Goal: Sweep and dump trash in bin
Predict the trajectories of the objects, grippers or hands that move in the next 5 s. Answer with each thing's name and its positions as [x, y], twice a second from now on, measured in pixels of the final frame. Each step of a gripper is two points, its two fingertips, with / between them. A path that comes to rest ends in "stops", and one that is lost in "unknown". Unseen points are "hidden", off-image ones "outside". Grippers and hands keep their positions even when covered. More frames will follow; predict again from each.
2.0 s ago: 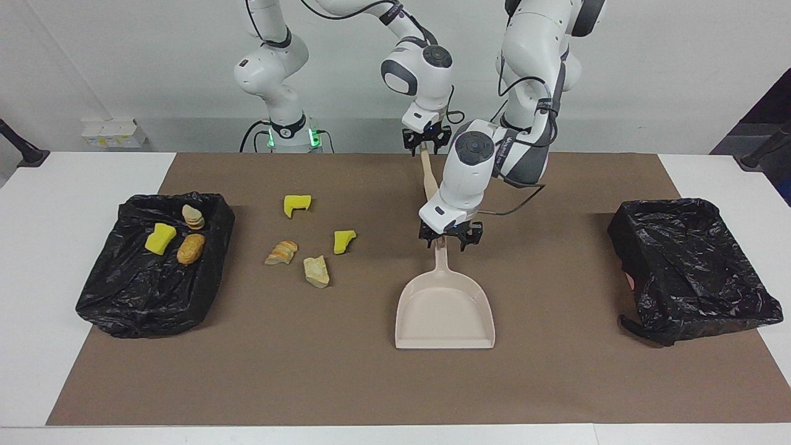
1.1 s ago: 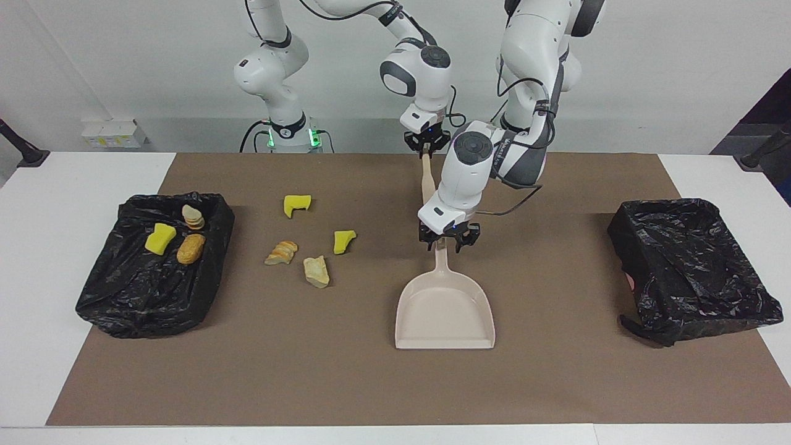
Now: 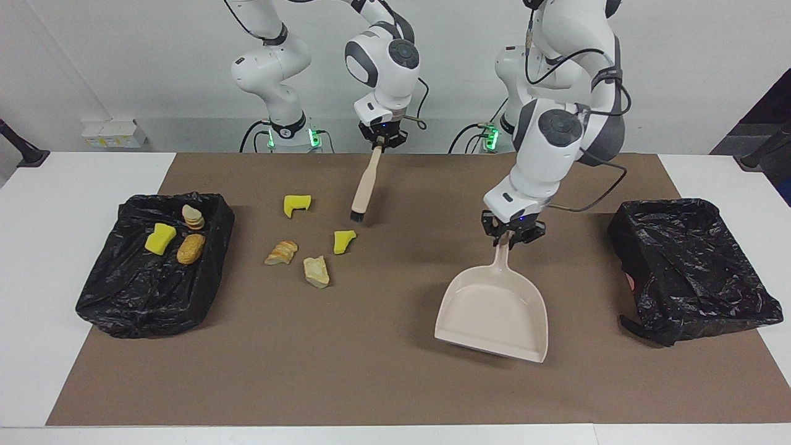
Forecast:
beige dustpan: [493, 309] [510, 277] [483, 253] [456, 225] [449, 225] [445, 226] [436, 225] [431, 227] [430, 231] stops
beige hand brush: [366, 183] [325, 177] [309, 173] [301, 173] [303, 189] [311, 212] [343, 222] [353, 229] [342, 241] [305, 257] [281, 256]
larger yellow sponge piece: [297, 204] [297, 204] [297, 204] [297, 205] [300, 209] [310, 232] [348, 250] [367, 256] stops
smaller yellow sponge piece: [344, 241] [344, 241] [344, 241] [344, 241] [344, 241] [344, 241] [373, 246] [388, 248] stops
robot's left gripper: [498, 243]/[511, 246] [539, 215]/[551, 221] [528, 205]/[537, 213] [500, 188]/[506, 197] [494, 192]/[499, 200] [493, 193]/[499, 201] [484, 196]/[490, 204] [478, 196]/[483, 204] stops
robot's right gripper: [373, 149]/[381, 152] [339, 142]/[346, 146] [328, 140]/[335, 145] [317, 136]/[324, 142] [323, 154]/[330, 159] [331, 180]/[338, 185] [364, 188]/[372, 192] [358, 186]/[367, 188] [330, 202]/[340, 201] [277, 220]/[287, 218] [236, 214]/[246, 214]

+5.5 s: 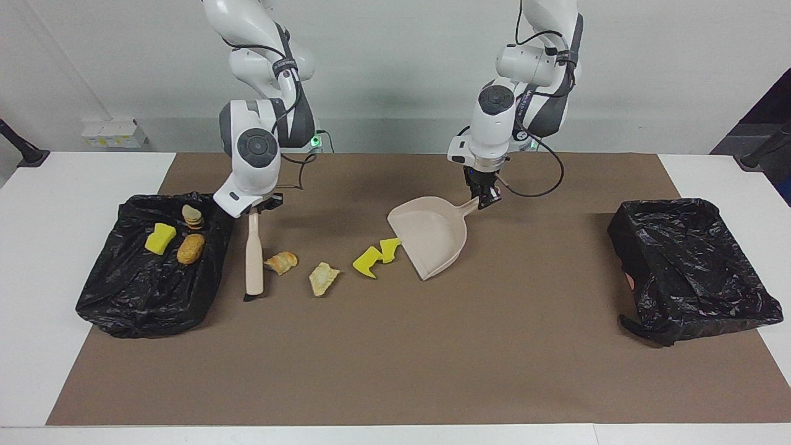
beige dustpan: [430, 234] [430, 234] [430, 234] [430, 234] [430, 234] [430, 234] [436, 242] [481, 235] [502, 220] [504, 208] [501, 204]
beige hand brush: [253, 256] [324, 250] [365, 235] [383, 203] [395, 184] [383, 174] [370, 171] [383, 165] [401, 157] [413, 154] [418, 157]
larger yellow sponge piece: [367, 261] [371, 259] [413, 245] [436, 232] [439, 231] [439, 232] [446, 240] [491, 232] [512, 219] [513, 208] [509, 205]
smaller yellow sponge piece: [389, 248] [393, 248] [424, 238] [445, 227] [447, 229] [448, 229] [455, 236] [498, 227] [519, 214] [521, 204] [516, 201]
golden croissant piece: [281, 262] [337, 243] [373, 227] hidden [429, 183] stops
pale croissant piece: [324, 278] [349, 275] [393, 256] [412, 239] [412, 235] [412, 235] [419, 246] [463, 239] [484, 223] [486, 211] [481, 206]
robot's left gripper: [475, 201]/[481, 208] [475, 201]/[481, 208] [475, 201]/[481, 208] [475, 201]/[481, 208] [475, 201]/[481, 208] [475, 201]/[481, 208] [479, 205]/[486, 212] [527, 198]/[535, 206] [553, 187]/[560, 196] [561, 179]/[566, 188] [552, 181]/[555, 190]
robot's right gripper: [251, 211]/[260, 211] [313, 210]/[322, 209] [348, 194]/[356, 193] [364, 167]/[372, 165] [376, 150]/[383, 148] [368, 137]/[376, 136] [368, 132]/[376, 133] [387, 128]/[395, 130] [401, 122]/[409, 124] [420, 120]/[427, 122] [428, 122]/[435, 124]

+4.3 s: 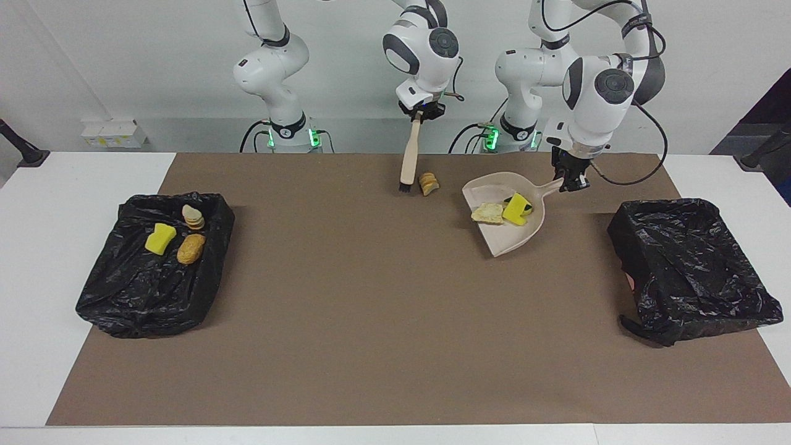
beige dustpan: [506, 210] [503, 206] [497, 203] [492, 203] [486, 210] [480, 221] [477, 229] [483, 232] [516, 245] [583, 243] [668, 242]
beige hand brush: [410, 153] [416, 154] [420, 169] [429, 185] [444, 184] [461, 176] [469, 168] [452, 163] [427, 162] [419, 152] [417, 159]
larger yellow sponge piece: [515, 210] [511, 206] [505, 204] [501, 204] [498, 211] [495, 221] [495, 229] [503, 232] [534, 241] [596, 235] [680, 232]
smaller yellow sponge piece: [523, 205] [518, 202] [512, 201] [509, 200] [501, 207] [491, 218] [486, 225] [493, 229] [521, 237] [582, 232] [661, 229]
golden croissant piece: [429, 183] [429, 183] [433, 187] [445, 196] [453, 203] [458, 209] [463, 213] [467, 219] [492, 235] [552, 237] [632, 238]
pale croissant piece: [488, 214] [484, 208] [478, 205] [474, 206] [471, 214] [468, 226] [468, 235] [479, 243] [515, 257] [582, 258] [667, 258]
robot's left gripper: [557, 182]/[563, 191] [558, 180]/[563, 188] [547, 180]/[551, 189] [542, 180]/[546, 188] [533, 179]/[537, 187] [519, 189]/[525, 196] [519, 194]/[527, 201] [521, 194]/[529, 202] [540, 200]/[550, 206] [586, 187]/[598, 192] [660, 181]/[673, 185]
robot's right gripper: [412, 120]/[420, 122] [426, 122]/[434, 124] [435, 136]/[443, 138] [445, 156]/[452, 159] [459, 153]/[467, 155] [473, 139]/[481, 139] [472, 135]/[480, 134] [443, 134]/[452, 133] [418, 130]/[426, 130] [415, 122]/[422, 123] [413, 131]/[420, 131]

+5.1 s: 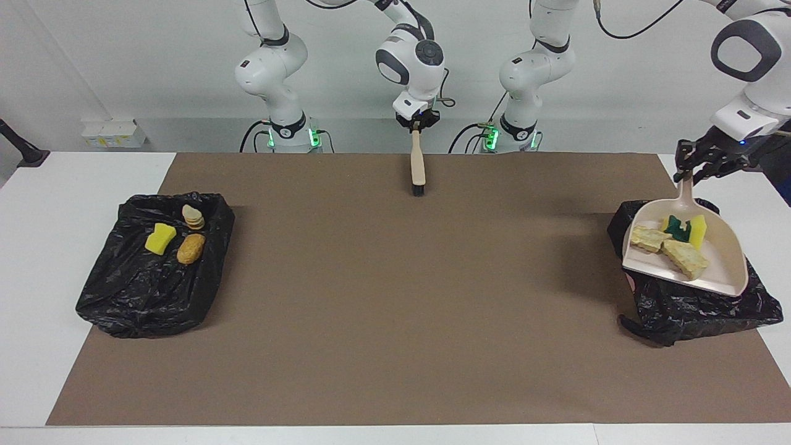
beige dustpan: [686, 242] [729, 231] [743, 233] [752, 234] [751, 231] [745, 228] [754, 221] [748, 223] [721, 234] [680, 249] [596, 258]
beige hand brush: [417, 161] [414, 174] stops
larger yellow sponge piece: [697, 231] [748, 221] [760, 226] [755, 236] [744, 238] [726, 243] [714, 257] [714, 261] hidden hidden [719, 257]
smaller yellow sponge piece: [677, 229] [729, 216] [743, 219] [741, 227] [734, 227] [718, 231] [707, 239] [702, 249] hidden hidden [702, 248]
golden croissant piece: [649, 239] [694, 226] [705, 229] [691, 245] [682, 252] [682, 252] [682, 252] [682, 252] hidden hidden [682, 252]
pale croissant piece: [685, 258] [729, 247] [713, 268] [695, 291] [690, 298] stops
robot's left gripper: [679, 179]/[693, 182] [747, 163]/[763, 166] [781, 163]/outside outside outside outside outside outside [771, 170]/[788, 178] [709, 177]/[727, 182] [600, 189]/[616, 191]
robot's right gripper: [411, 133]/[419, 133] [409, 146]/[416, 146] [411, 148]/[419, 148] [413, 150]/[421, 150] [410, 153]/[423, 153] [401, 159]/[424, 161] [341, 175]/[372, 182] [250, 162]/[289, 166] [212, 138]/[256, 145] [191, 132]/[235, 140] [189, 132]/[233, 139]

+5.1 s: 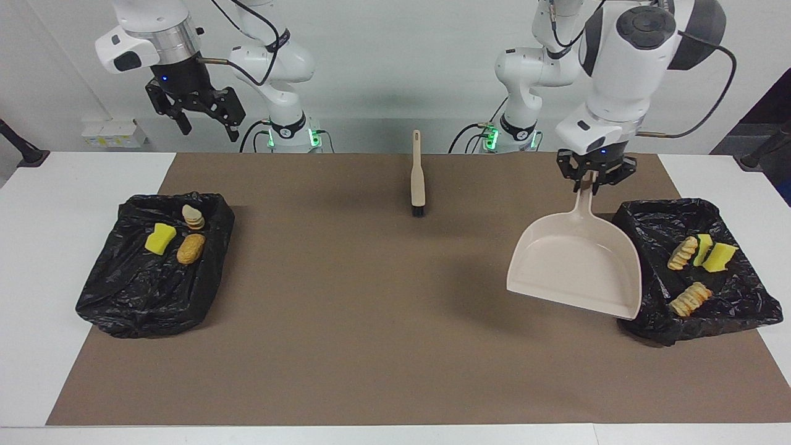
beige dustpan: [577, 260] [477, 271] [412, 283] [395, 280] stops
robot's left gripper: [580, 189]/[595, 191] [484, 207]/[498, 209] [416, 227]/[428, 229] [400, 226]/[411, 228] [394, 226]/[416, 228] [412, 228]/[447, 227] [478, 223]/[515, 220] [563, 218]/[604, 219] [593, 199]/[635, 200] [609, 158]/[655, 160] [609, 144]/[655, 147]
robot's right gripper: [189, 132]/[233, 139] [181, 133]/[228, 138] [176, 146]/[224, 150] [176, 149]/[223, 155] [177, 144]/[224, 152] [177, 145]/[224, 152] [175, 145]/[221, 152] [165, 141]/[211, 149] [166, 138]/[212, 147] [169, 136]/[214, 144] [171, 130]/[216, 139]

